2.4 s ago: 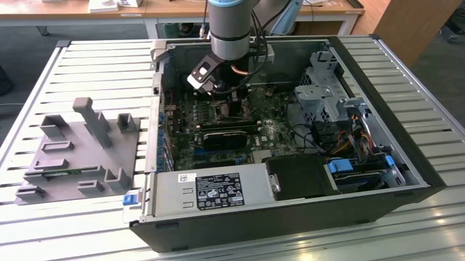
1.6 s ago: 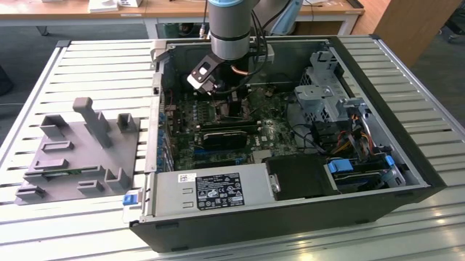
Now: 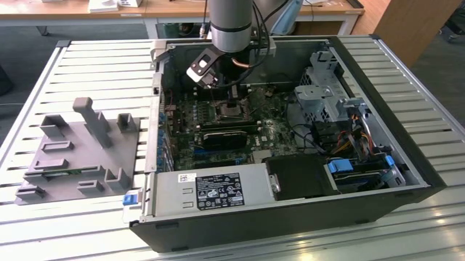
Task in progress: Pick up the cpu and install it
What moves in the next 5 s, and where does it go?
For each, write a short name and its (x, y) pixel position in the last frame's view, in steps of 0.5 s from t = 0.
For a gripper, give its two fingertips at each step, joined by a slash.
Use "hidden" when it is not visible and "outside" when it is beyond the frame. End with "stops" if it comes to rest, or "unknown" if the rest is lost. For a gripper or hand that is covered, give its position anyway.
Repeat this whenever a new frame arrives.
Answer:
gripper: (233, 114)/(232, 112) (232, 112)/(232, 112) (233, 111)/(232, 111) (233, 110)/(233, 110) (233, 109)/(233, 108) (233, 107)/(233, 107) (233, 106)/(233, 106) (233, 105)/(233, 104) (233, 100)/(233, 99) stops

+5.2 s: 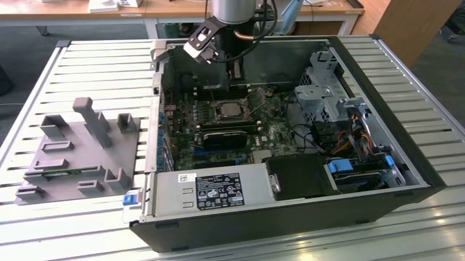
gripper: (234, 98)/(234, 98) (239, 98)/(239, 98) (244, 97)/(244, 97) (249, 97)/(249, 97) (252, 97)/(252, 97) (256, 97)/(256, 97) (257, 98)/(257, 97) (259, 98)/(259, 98) (262, 98)/(262, 97) stops

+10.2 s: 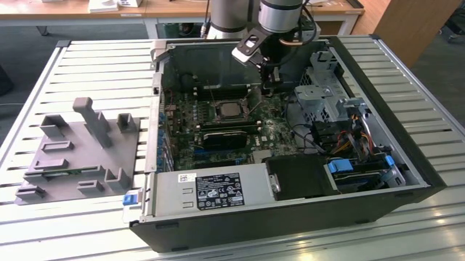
metal CPU socket retention frame: (252, 99) (251, 99) (250, 98) (248, 98) (248, 97) (247, 97) (246, 97) (245, 97) (245, 97) (243, 98) (239, 101)
gripper: (265, 100)/(265, 100) (262, 100)/(262, 100) (260, 100)/(260, 100) (259, 100)/(259, 100) (258, 101)/(258, 100) (256, 101)/(256, 101) (255, 101)/(255, 101) (253, 101)/(253, 101) stops

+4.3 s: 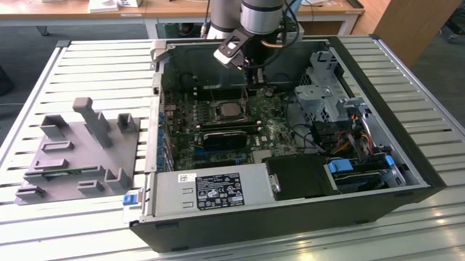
metal CPU socket retention frame: (244, 96) (241, 100) (237, 103) (234, 107) (231, 109) stops
gripper: (251, 101)/(251, 101) (250, 102)/(250, 101) (250, 102)/(250, 101) (249, 102)/(249, 102) (248, 102)/(248, 102) (246, 102)/(246, 102) (245, 102)/(245, 102) (244, 102)/(244, 102) (242, 103)/(242, 102) stops

